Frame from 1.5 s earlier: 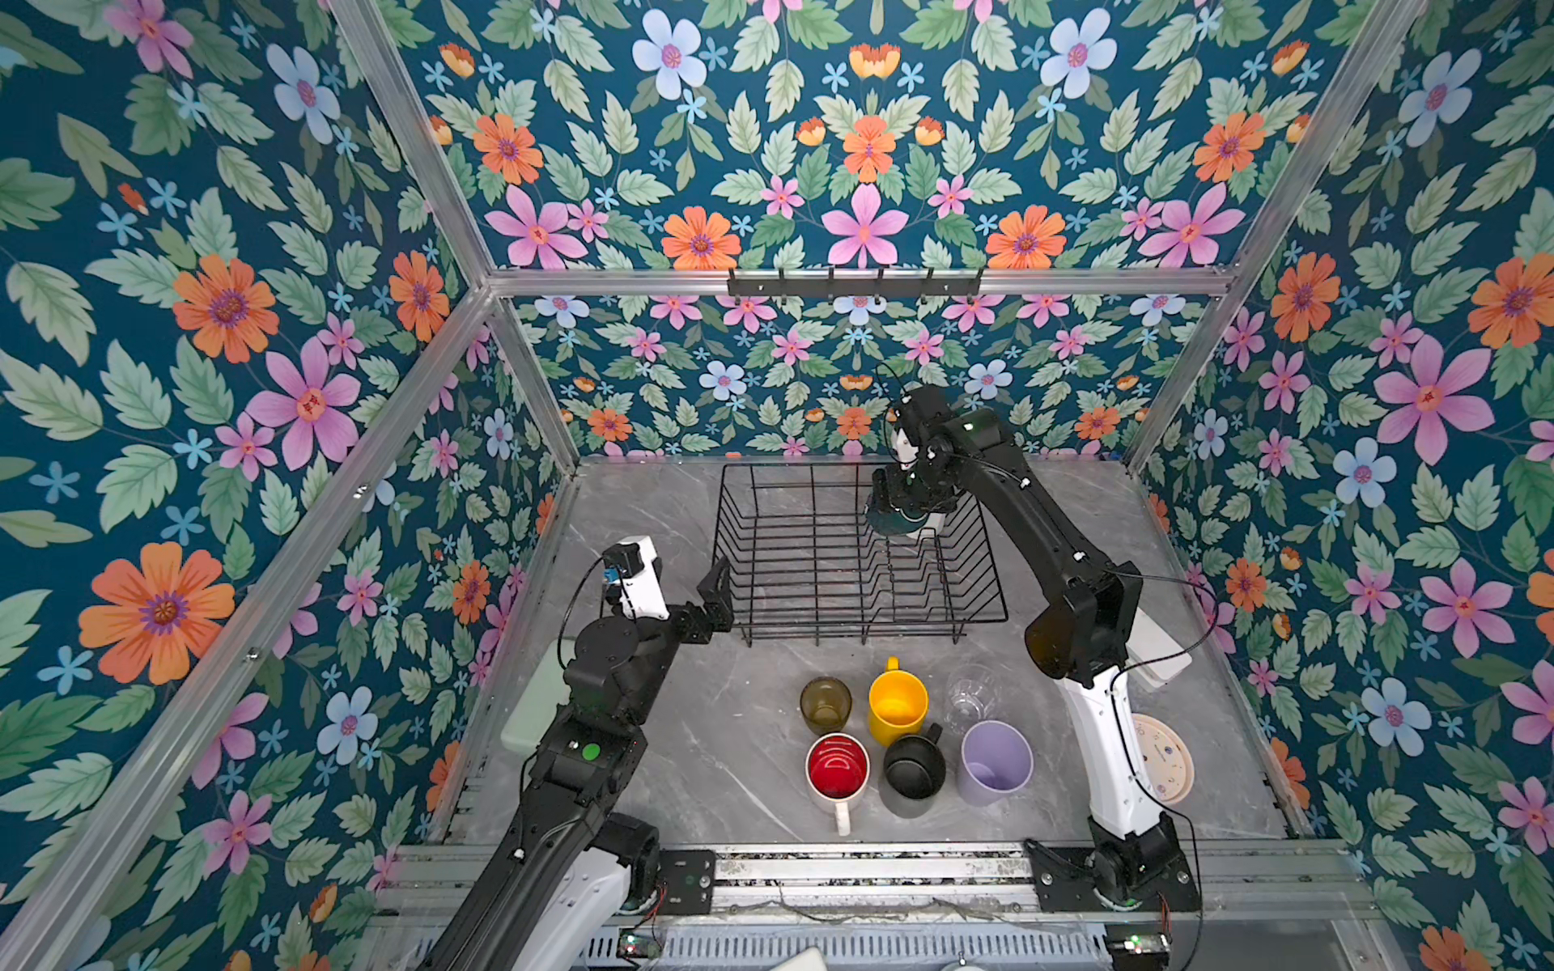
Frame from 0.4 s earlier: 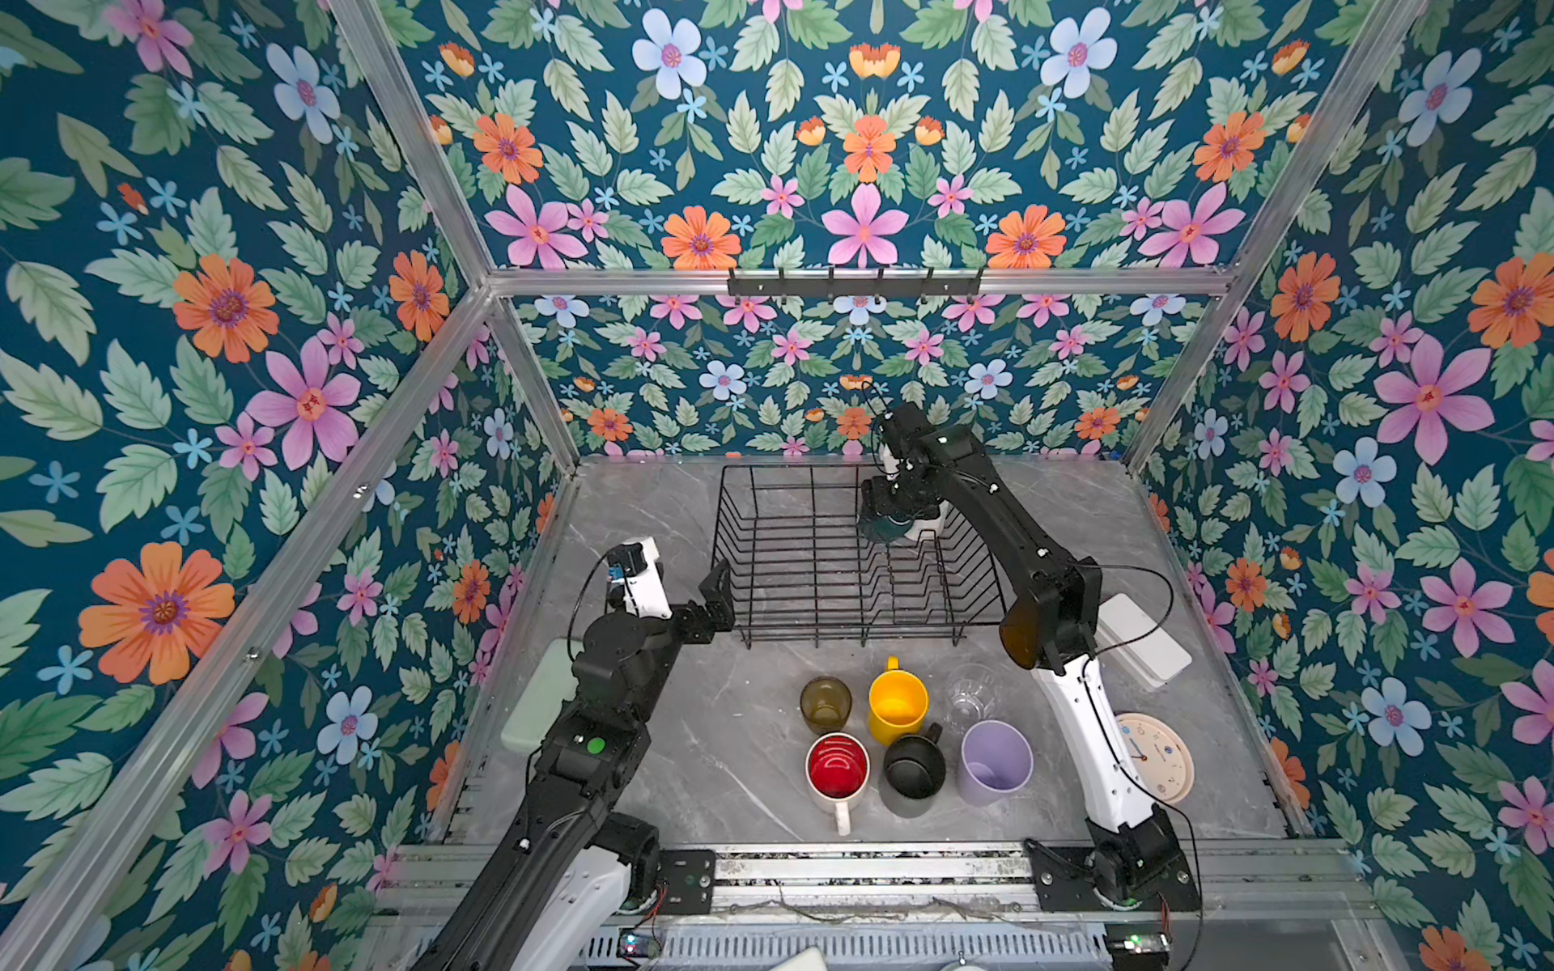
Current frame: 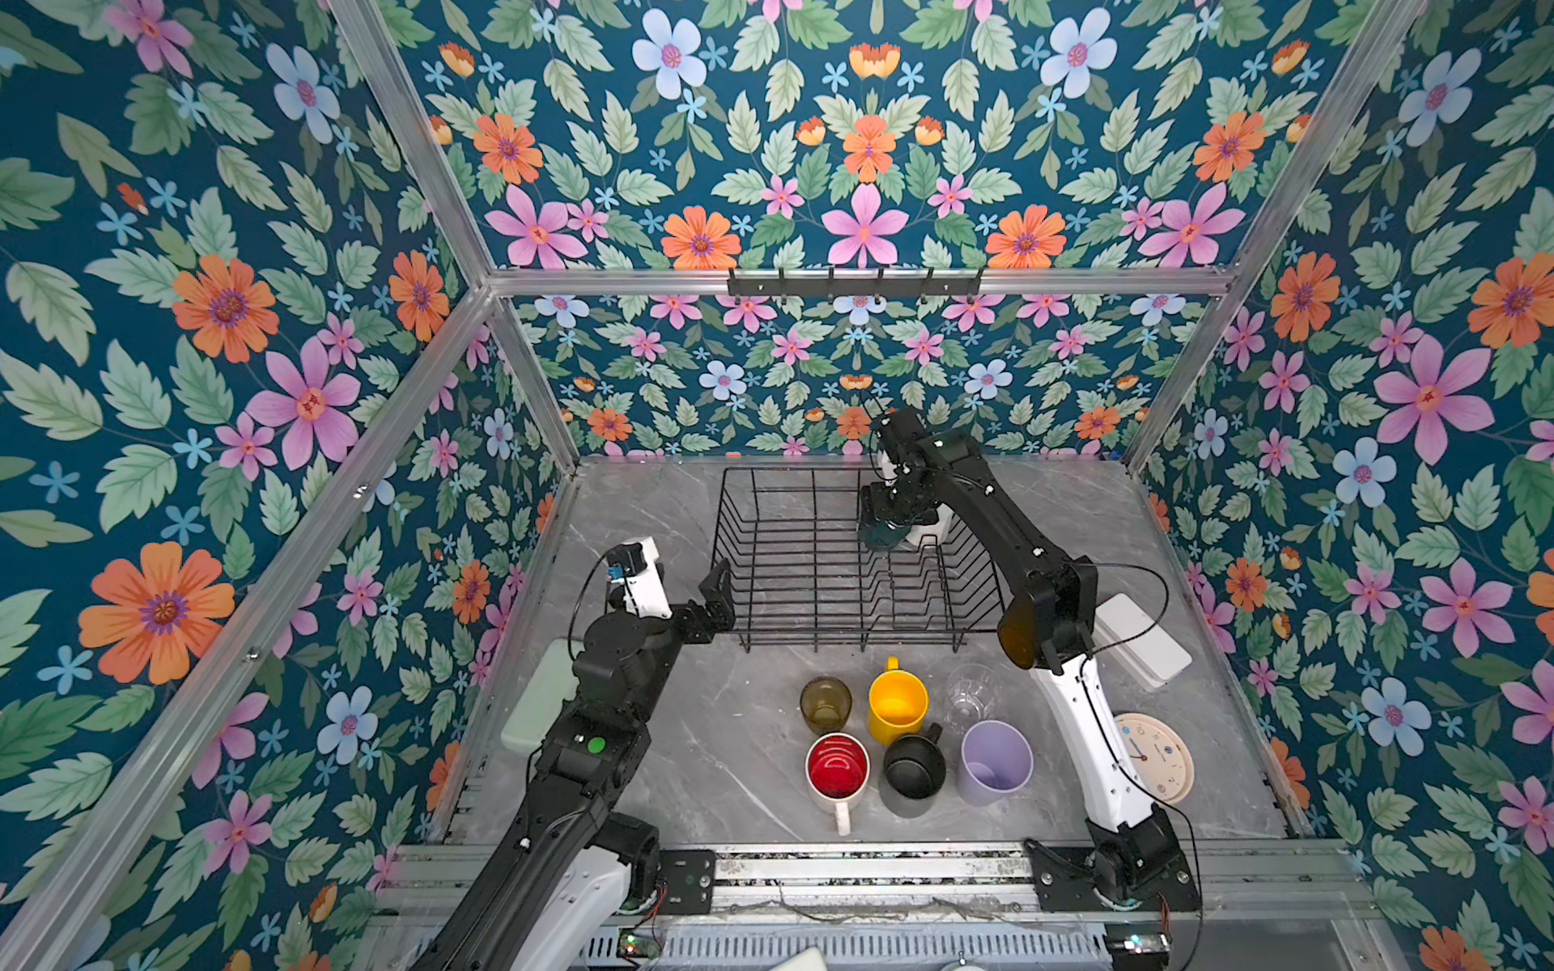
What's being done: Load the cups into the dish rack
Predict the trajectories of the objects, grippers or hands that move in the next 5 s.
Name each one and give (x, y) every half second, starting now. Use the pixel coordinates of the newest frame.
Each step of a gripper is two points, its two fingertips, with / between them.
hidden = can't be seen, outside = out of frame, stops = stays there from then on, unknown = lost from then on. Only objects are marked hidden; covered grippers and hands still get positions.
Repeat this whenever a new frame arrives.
lavender plastic cup: (993, 762) (993, 762) (993, 762) (993, 762) (993, 762) (993, 762) (993, 762) (993, 762) (993, 762) (1003, 756) (973, 693)
robot's right gripper: (867, 522)/(908, 520) (867, 525)/(908, 522) (861, 525)/(905, 522) (862, 514)/(908, 512) (872, 499)/(919, 498) (913, 558)/(961, 551) (981, 670)/(1029, 663) (1011, 739)/(1047, 735) (1012, 763)/(1033, 762) (1030, 758)/(1034, 758) (1025, 712)/(1029, 712)

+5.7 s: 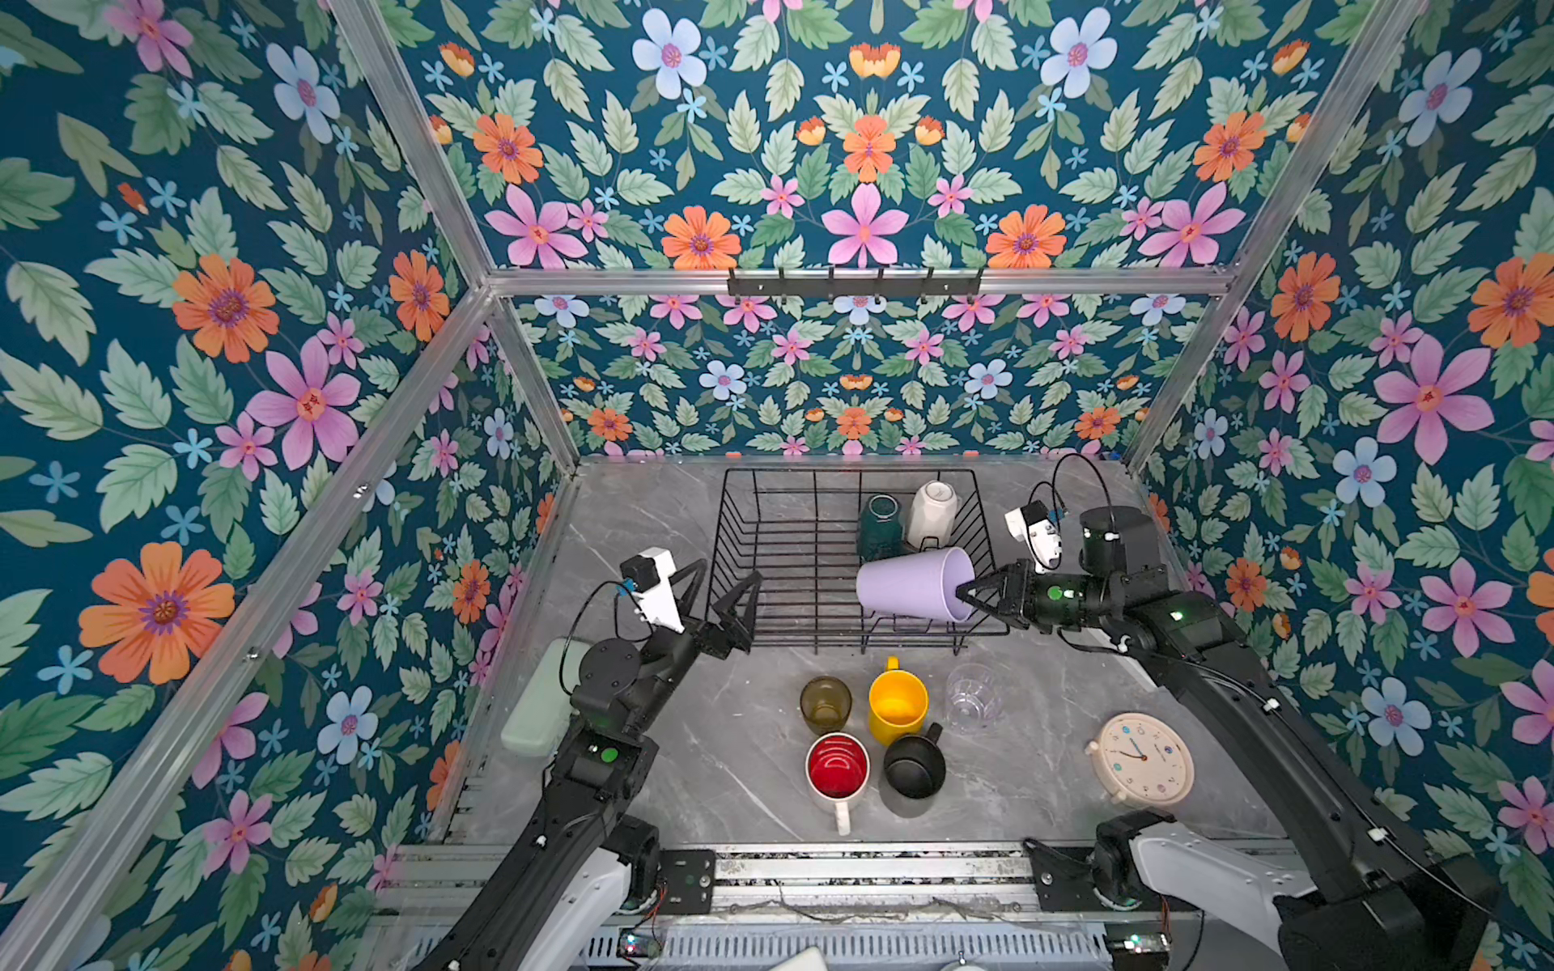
lavender plastic cup: (918, 585) (905, 549) (889, 563) (859, 578) (829, 592) (811, 601) (804, 595) (805, 590) (804, 569) (789, 504) (779, 499)
robot's left gripper: (707, 563)/(758, 575) (787, 571)/(813, 620) (805, 572)/(820, 625) (809, 575)/(818, 632) (809, 580)/(815, 640) (808, 580)/(813, 639) (808, 583)/(812, 634) (806, 580)/(811, 619) (795, 556)/(812, 593) (767, 494)/(803, 506) (754, 487)/(793, 493)
robot's right gripper: (959, 591)/(960, 593) (944, 554)/(944, 555) (926, 564)/(926, 565) (890, 579)/(890, 580) (857, 588)/(857, 588) (843, 596)/(843, 597) (838, 592)/(838, 593) (838, 583)/(837, 586) (913, 540)/(929, 551) (956, 556)/(997, 565) (963, 565)/(1007, 573)

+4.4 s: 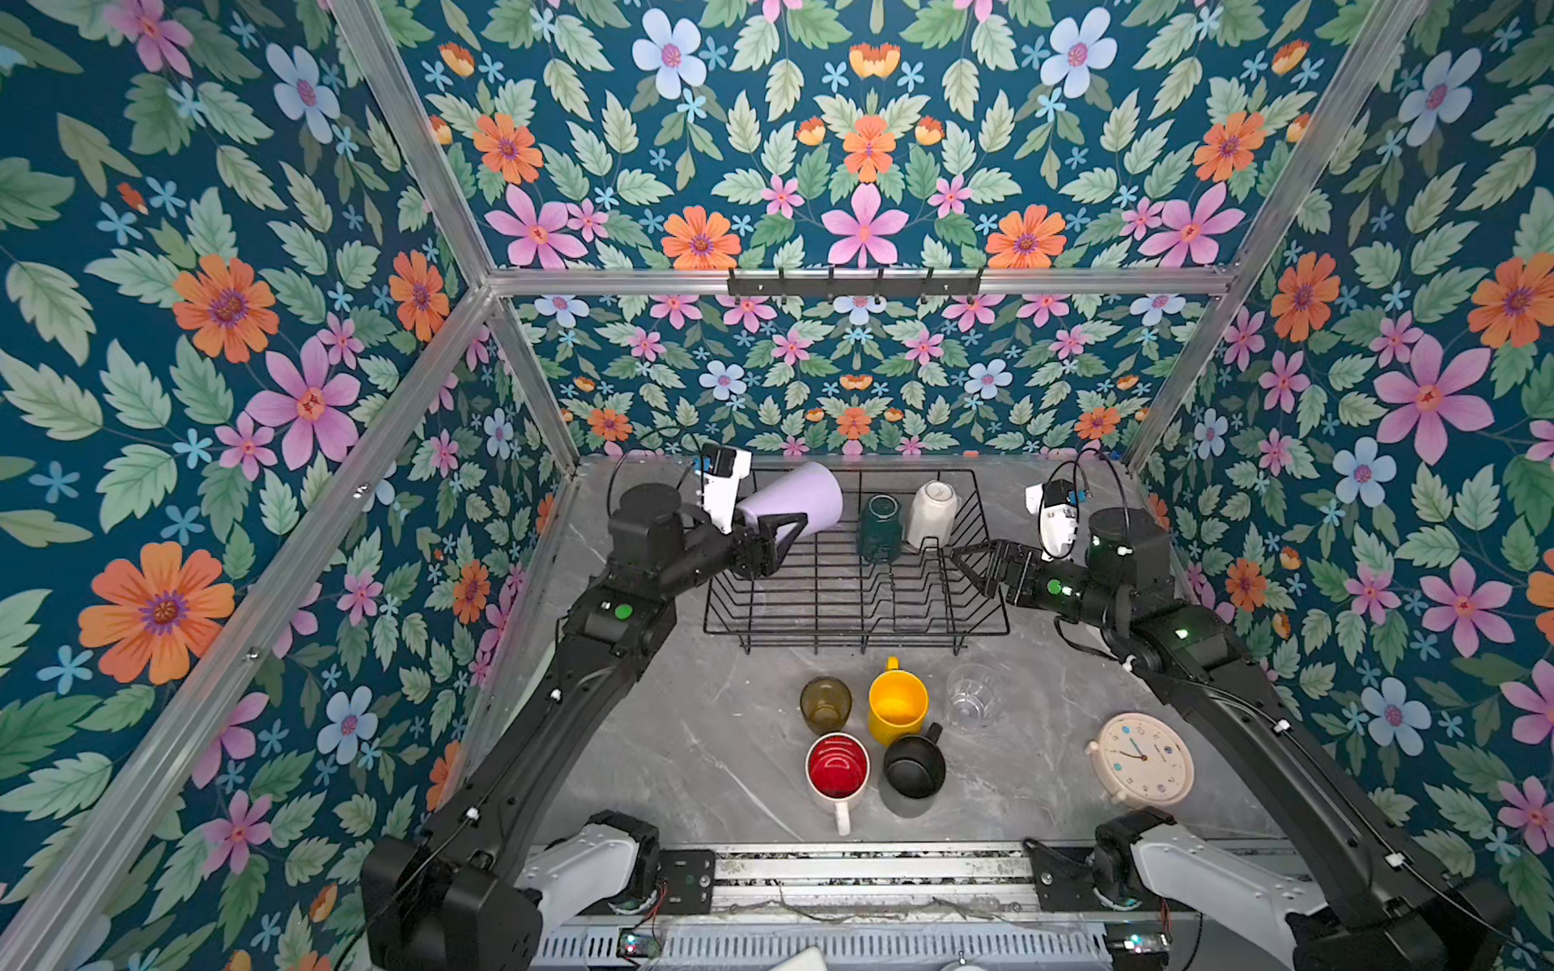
robot's left gripper: (772, 503)/(806, 519) (756, 483)/(795, 490) (754, 493)/(792, 501) (756, 504)/(792, 513) (755, 508)/(790, 517) (753, 508)/(789, 516) (740, 518)/(790, 530) (720, 494)/(778, 503) (686, 485)/(752, 486) (671, 484)/(737, 480) (673, 488)/(737, 484)
robot's right gripper: (953, 554)/(991, 562) (963, 563)/(1007, 571) (966, 574)/(1011, 581) (969, 582)/(1015, 588) (968, 584)/(1014, 590) (968, 585)/(1014, 590) (967, 584)/(1012, 590) (978, 601)/(1025, 609) (980, 668)/(1017, 672) (984, 696)/(1010, 700) (990, 695)/(1006, 697)

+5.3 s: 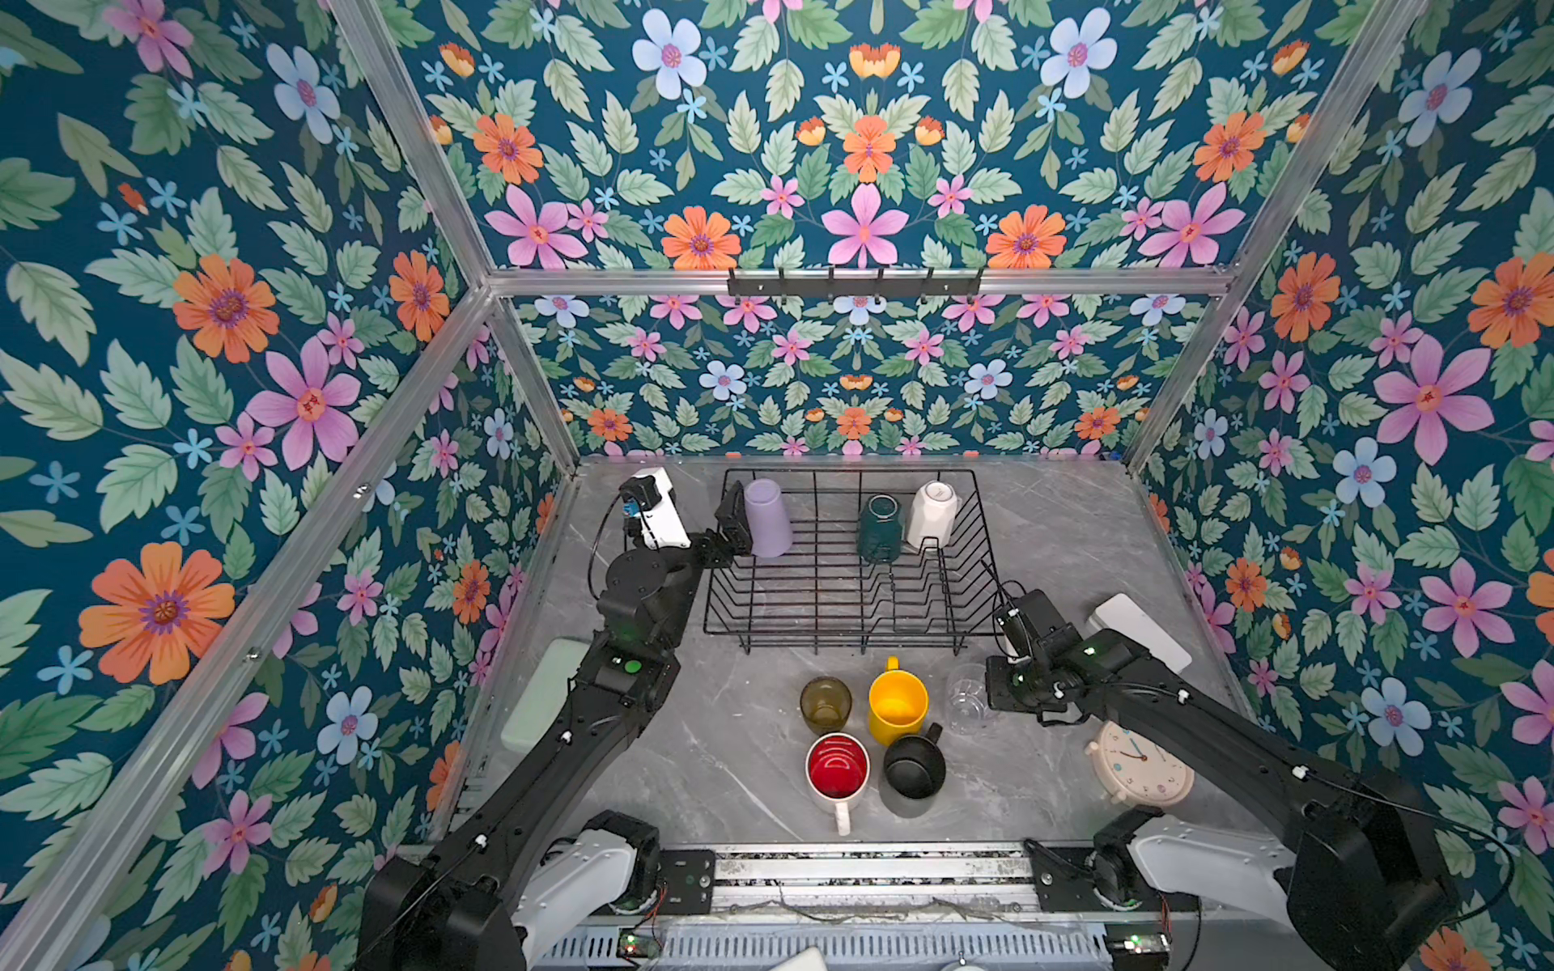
clear glass: (971, 699) (976, 680) (981, 660) (957, 619) (916, 571) (895, 566) (876, 564) (851, 566) (818, 573) (811, 570) (811, 561)
robot's left gripper: (674, 490)/(738, 485) (675, 497)/(738, 492) (678, 498)/(740, 494) (743, 503)/(793, 533) (806, 527)/(829, 582) (816, 531)/(835, 587) (822, 542)/(835, 604) (824, 543)/(836, 607) (825, 542)/(836, 606) (826, 545)/(834, 605) (824, 548)/(832, 589)
robot's right gripper: (993, 694)/(1000, 694) (1000, 686)/(1004, 686) (1015, 660)/(1019, 660) (986, 621)/(989, 622) (943, 571)/(943, 572) (905, 559)/(905, 560) (892, 555)/(892, 556) (869, 566)/(869, 566) (839, 569)/(838, 570) stops

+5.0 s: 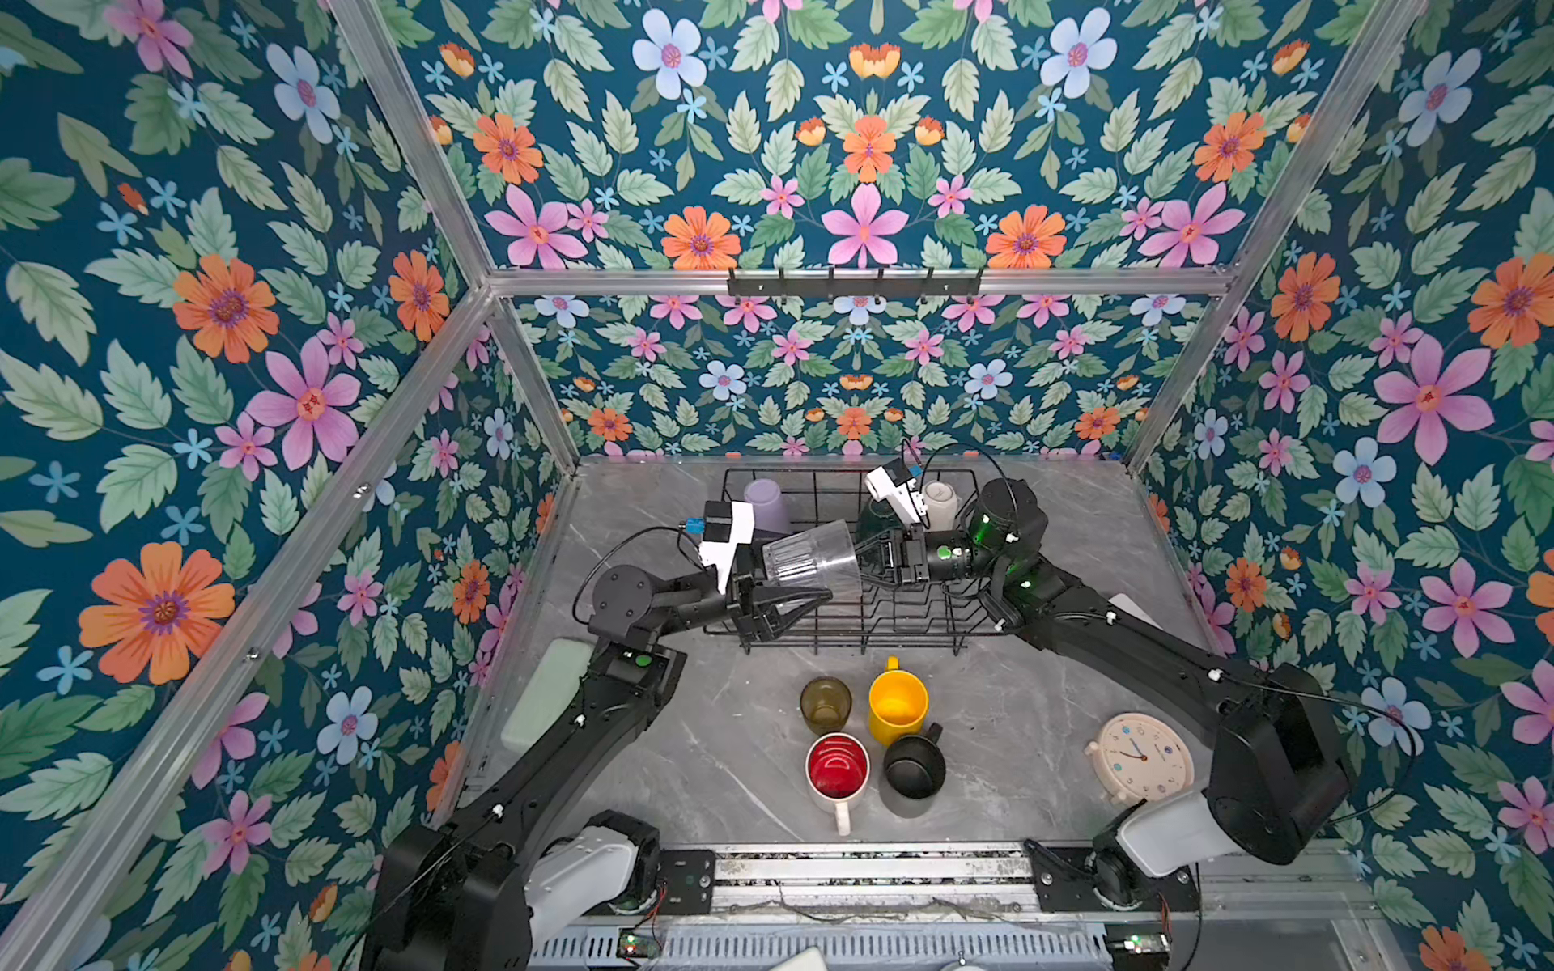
clear glass: (811, 561) (804, 541) (798, 521) (809, 505) (825, 507) (830, 515) (830, 519) stops
robot's left gripper: (824, 549)/(832, 589) (825, 547)/(833, 596) (808, 509)/(834, 545) (796, 484)/(836, 499) (806, 489)/(848, 504) (803, 500)/(843, 515) (800, 514)/(839, 530) (803, 523)/(841, 538) (801, 522)/(841, 537) (796, 520)/(844, 537) (782, 487)/(839, 499)
robot's right gripper: (829, 563)/(829, 563) (836, 560)/(835, 566) (912, 553)/(933, 563) (957, 561)/(1004, 572) (963, 571)/(1012, 580) (964, 576)/(1013, 584) (963, 583)/(1012, 592) (963, 584)/(1013, 593) (963, 585)/(1013, 594) stops

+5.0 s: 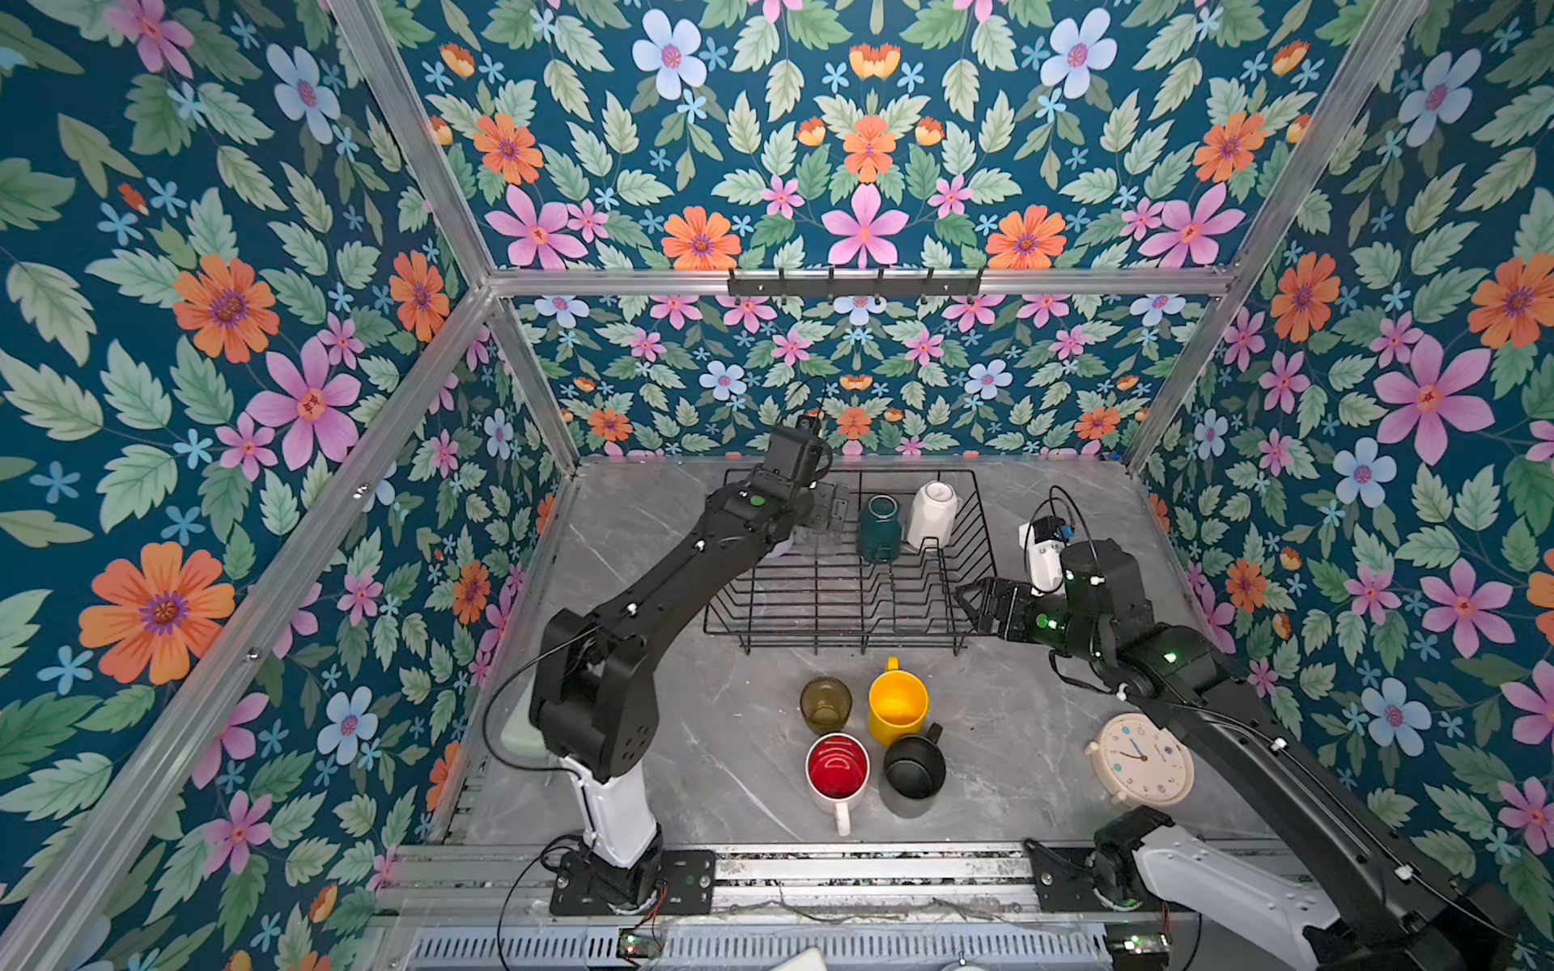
yellow mug: (898, 702) (898, 702) (898, 702) (894, 694) (892, 685) (898, 672) (918, 607) (906, 581) (884, 573) (858, 574) (840, 570)
robot's left gripper: (782, 487)/(839, 499) (748, 485)/(811, 488) (707, 502)/(774, 496) (698, 503)/(765, 496) (689, 508)/(756, 499) (687, 512)/(753, 502) (725, 521)/(775, 521) (806, 531)/(820, 560) (817, 538)/(816, 572) (821, 545)/(817, 583) (824, 552)/(818, 593)
robot's right gripper: (956, 593)/(1002, 600) (922, 659)/(958, 653) (909, 683)/(935, 677) (907, 687)/(914, 684) (915, 676)/(919, 674) (924, 663)/(927, 661) (945, 607)/(948, 607) (936, 571)/(938, 570) (908, 558)/(909, 555) (883, 558)/(883, 555) (863, 553)/(864, 551)

